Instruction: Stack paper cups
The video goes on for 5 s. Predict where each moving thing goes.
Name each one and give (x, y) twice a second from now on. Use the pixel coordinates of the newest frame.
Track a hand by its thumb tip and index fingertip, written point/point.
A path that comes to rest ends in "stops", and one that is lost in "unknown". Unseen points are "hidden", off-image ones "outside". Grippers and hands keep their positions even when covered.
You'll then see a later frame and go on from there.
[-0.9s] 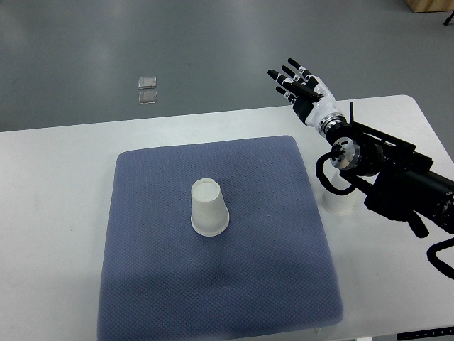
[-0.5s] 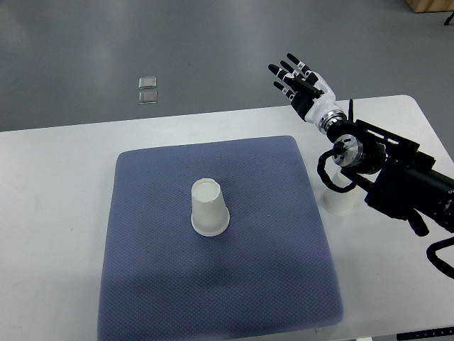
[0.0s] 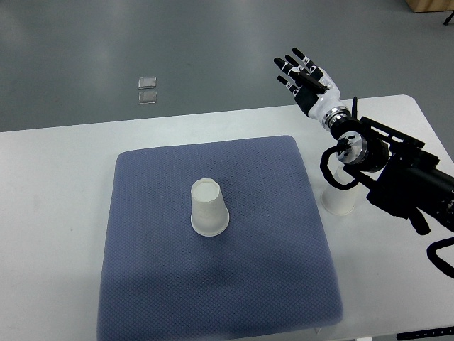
white and black robot hand: (291, 72)/(276, 60) (302, 66)/(287, 52) (332, 93)/(310, 64) (363, 120)/(333, 77) (382, 135)/(348, 88) (372, 161)/(334, 119) (363, 189)/(318, 155) (361, 196)/(317, 169) (357, 193)/(320, 173) (352, 190)/(322, 176) (346, 186)/(327, 177)

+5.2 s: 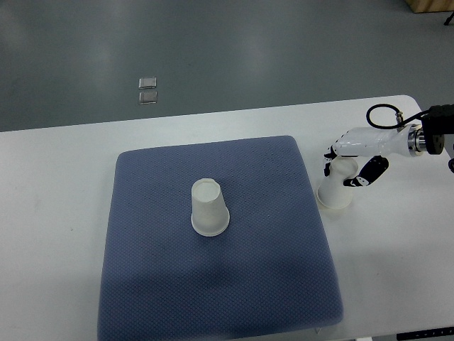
white paper cup: (337, 184) (317, 151) (248, 150) (229, 158) (213, 170) (206, 179) (206, 189) (208, 202) stops
white and black robot hand: (345, 183)/(326, 174) (326, 150)/(306, 142) (255, 147)/(232, 144) (236, 155)/(211, 153) (221, 167)/(195, 166) (215, 177)/(183, 173) (222, 166)/(179, 152) (232, 146)/(181, 117) (264, 111)/(225, 88) (300, 74)/(281, 60) (305, 76)/(293, 63)

